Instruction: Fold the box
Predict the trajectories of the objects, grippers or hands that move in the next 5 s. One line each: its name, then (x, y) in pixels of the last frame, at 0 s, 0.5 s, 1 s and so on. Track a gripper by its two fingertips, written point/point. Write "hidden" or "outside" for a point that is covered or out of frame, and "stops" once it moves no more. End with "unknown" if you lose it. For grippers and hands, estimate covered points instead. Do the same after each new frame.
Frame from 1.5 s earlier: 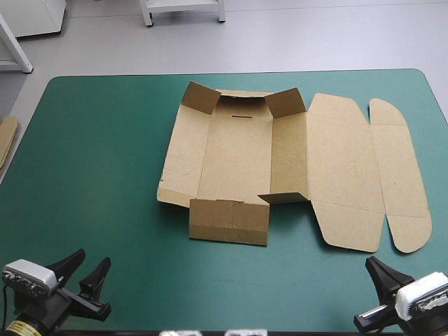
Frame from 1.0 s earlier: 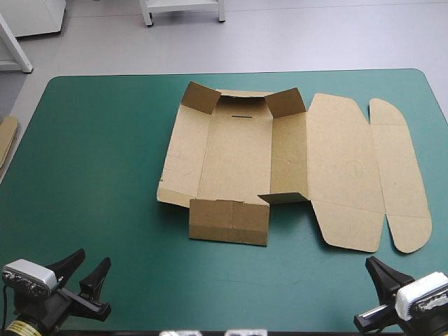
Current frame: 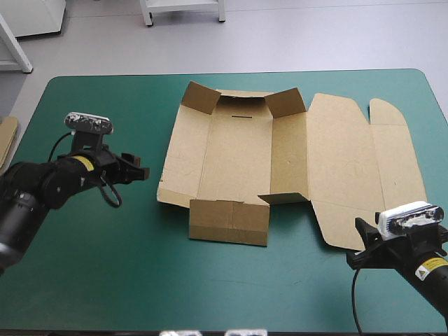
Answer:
brown cardboard box: (294, 168) (294, 168) (294, 168) (294, 168) (294, 168) (290, 178) (281, 196) (256, 224) (228, 207) (230, 211) (226, 216)
left gripper: (119, 160)/(138, 160) (140, 159)/(150, 161) (161, 159)/(163, 162) (182, 158)/(175, 163) (186, 157)/(183, 160) (185, 154)/(183, 157) (180, 149)/(178, 153) (184, 145)/(181, 149) (192, 118)/(191, 122) (192, 127)/(193, 131) (195, 140)/(197, 144)
right gripper: (356, 219)/(377, 213) (355, 218)/(377, 213) (354, 217)/(376, 212) (353, 216)/(375, 211) (353, 216)/(375, 211) (353, 216)/(375, 211) (353, 216)/(375, 211) (354, 210)/(378, 206) (356, 203)/(379, 200) (354, 190)/(378, 188) (361, 184)/(384, 183)

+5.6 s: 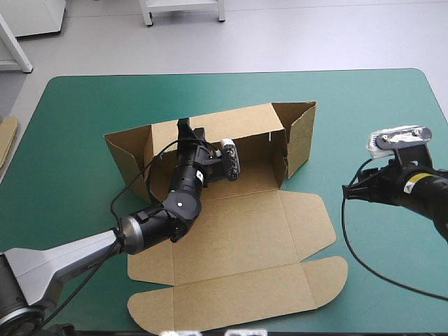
brown cardboard box: (225, 214) (224, 213) (229, 213) (235, 213) (235, 213) (235, 213) (235, 214) (233, 214) stops
left gripper: (198, 140)/(199, 144) (199, 139)/(199, 143) (203, 137)/(204, 141) stops
right gripper: (359, 174)/(381, 171) (359, 144)/(380, 142) (367, 120)/(386, 120) (373, 93)/(389, 94) (356, 69)/(370, 73) (312, 87)/(325, 93) (309, 105)/(320, 109) (309, 122)/(316, 129) (301, 140)/(306, 144) (289, 149)/(292, 154) (273, 149)/(277, 155)

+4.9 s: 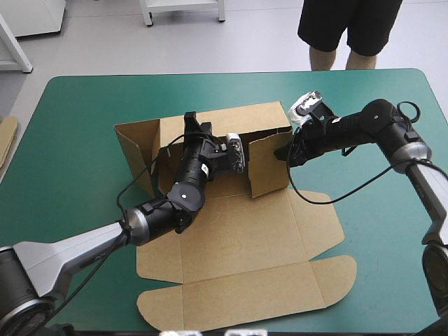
brown cardboard box: (231, 214) (230, 211) (229, 209) (228, 208) (233, 211) (234, 212) (234, 212) (237, 213) (249, 216) (268, 221) (282, 228)
left gripper: (206, 135)/(206, 139) (201, 134)/(202, 139) (199, 132)/(200, 136) (199, 132)/(200, 137) (223, 125)/(228, 148) (171, 107)/(185, 124) (100, 87)/(122, 91) (50, 93)/(74, 90) (43, 127)/(60, 123) (44, 130)/(61, 125) (44, 131)/(62, 127)
right gripper: (274, 152)/(278, 158) (268, 142)/(273, 149) (271, 130)/(277, 139) (272, 129)/(278, 135) (273, 129)/(278, 135) (273, 129)/(278, 135) (274, 129)/(278, 135) (275, 131)/(280, 136) (284, 134)/(289, 137) (301, 136)/(306, 138) (311, 137)/(317, 140)

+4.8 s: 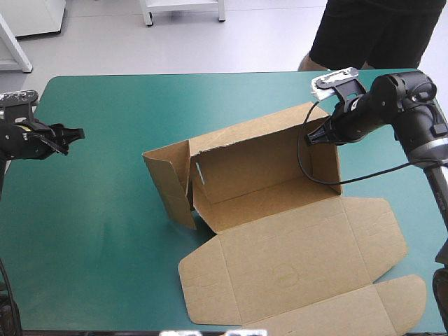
brown cardboard box: (283, 227) (280, 231) (276, 227) (272, 221) (271, 218) (271, 218) (271, 218) (272, 218) (272, 207) (273, 187) (273, 167)
left gripper: (44, 131)/(62, 127) (44, 132)/(62, 127) (45, 133)/(63, 129) (46, 135)/(63, 130) (46, 135)/(64, 131) (46, 135)/(64, 131) (46, 135)/(64, 131) (46, 135)/(64, 131) (68, 131)/(82, 128) (109, 123)/(116, 123) (149, 115)/(150, 118)
right gripper: (313, 136)/(318, 139) (308, 137)/(313, 140) (301, 127)/(310, 129) (301, 115)/(315, 119) (305, 130)/(321, 139) (299, 145)/(316, 149) (293, 144)/(309, 142) (296, 142)/(307, 140) (306, 130)/(312, 129) (319, 110)/(324, 110) (331, 89)/(337, 90)

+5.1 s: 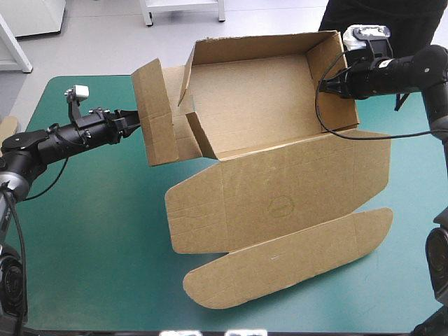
brown cardboard box: (273, 165) (280, 167) (284, 169) (282, 171) (276, 173) (270, 175) (275, 181) (274, 187) (266, 192) (261, 195) (258, 198)
left gripper: (153, 114)/(154, 118) (177, 102)/(178, 106) (197, 94)/(198, 100) (212, 95)/(212, 100) (214, 98)/(215, 103) (205, 109)/(206, 112) (203, 122)/(206, 124) (199, 128)/(202, 129) (195, 128)/(200, 129) (192, 129)/(202, 131) (190, 130)/(206, 133)
right gripper: (333, 87)/(338, 88) (333, 88)/(339, 89) (331, 90)/(337, 91) (325, 93)/(331, 95) (318, 97)/(324, 98) (312, 102)/(317, 103) (312, 107)/(318, 108) (311, 114)/(317, 114) (309, 121)/(315, 121) (305, 126)/(313, 125) (298, 130)/(312, 128)

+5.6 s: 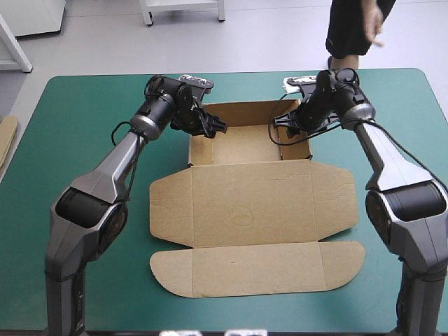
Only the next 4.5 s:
brown cardboard box: (254, 202) (254, 202) (254, 202) (254, 202) (254, 202) (260, 204) (284, 205) (364, 187) (394, 190) (397, 191)
left gripper: (188, 132)/(211, 135) (154, 153)/(179, 159) (120, 174)/(147, 182) (87, 195)/(116, 206) (72, 222)/(99, 234) (72, 239)/(97, 250) (73, 238)/(97, 249) (74, 236)/(98, 246) (75, 228)/(99, 238) (65, 218)/(90, 228)
right gripper: (290, 134)/(309, 132) (298, 128)/(316, 129) (306, 122)/(323, 126) (314, 116)/(330, 123) (302, 126)/(317, 127) (296, 135)/(312, 132) (314, 136)/(320, 134) (402, 123)/(409, 123) outside outside

